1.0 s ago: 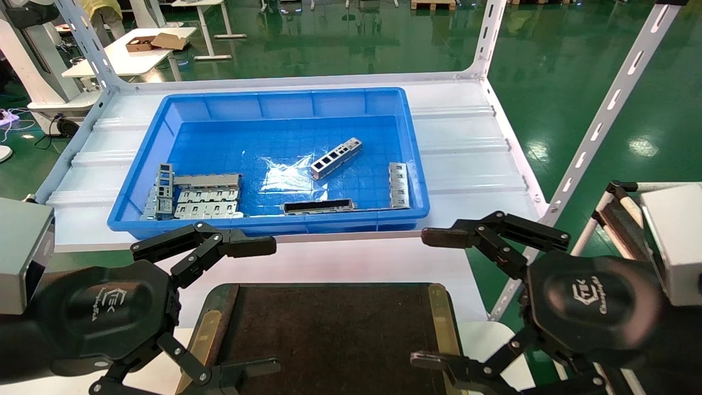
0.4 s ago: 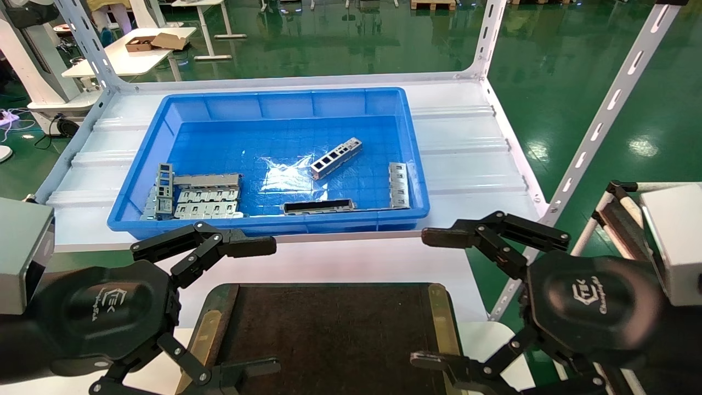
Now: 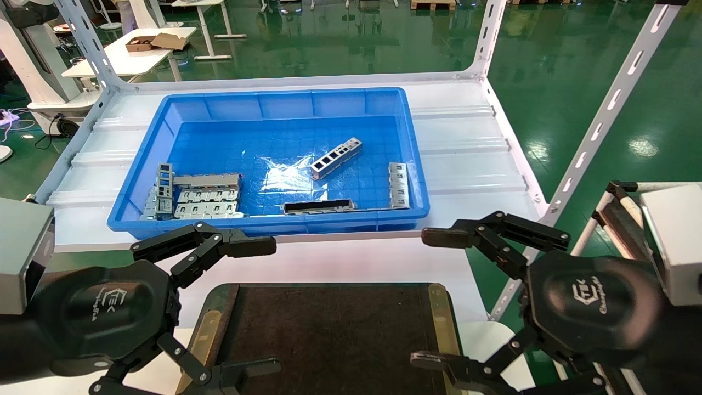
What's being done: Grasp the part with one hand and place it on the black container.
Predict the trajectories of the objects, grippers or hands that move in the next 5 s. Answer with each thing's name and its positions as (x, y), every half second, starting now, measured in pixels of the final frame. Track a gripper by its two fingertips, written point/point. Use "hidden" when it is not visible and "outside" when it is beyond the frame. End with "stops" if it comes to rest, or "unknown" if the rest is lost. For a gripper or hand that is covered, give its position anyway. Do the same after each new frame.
slotted silver metal bracket: (337, 159) (337, 159) (337, 159) (337, 159) (337, 159) (337, 159) (338, 160) (337, 153) (332, 134) (339, 133) (329, 184)
robot's left gripper: (235, 351)/(241, 250) (262, 307)/(256, 227) (309, 220)/(289, 174) (328, 170)/(301, 139) (327, 164)/(298, 139) (326, 172)/(298, 150) (330, 177)/(310, 161) (326, 170)/(317, 164) (311, 128)/(304, 124) (311, 132)/(305, 127) (276, 192)/(273, 185)
robot's right gripper: (427, 342)/(432, 248) (427, 342)/(432, 248) (427, 342)/(432, 248) (427, 342)/(432, 248) (427, 342)/(432, 248) (425, 339)/(430, 250) (417, 323)/(422, 260) (411, 302)/(413, 277) (410, 291)/(411, 286) stops

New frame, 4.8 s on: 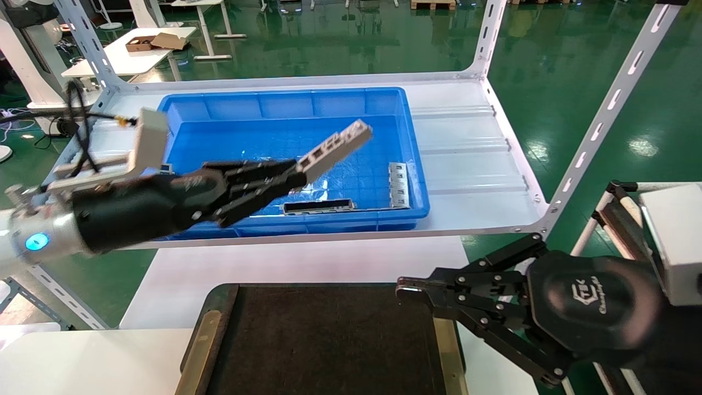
slotted silver metal bracket: (329, 156) (328, 240) (336, 312) (343, 332) (347, 315) (342, 314) (338, 318) (342, 316) (344, 317) (346, 319) (350, 322)
robot's left gripper: (286, 167)/(282, 161) (273, 252)/(270, 243) (295, 337)/(291, 329) (316, 353)/(310, 349) (332, 330)/(325, 330) (333, 330)/(327, 332) (330, 332)/(324, 334) (336, 330)/(330, 332) (340, 333)/(333, 335) (339, 336)/(332, 337) (343, 330)/(334, 332)

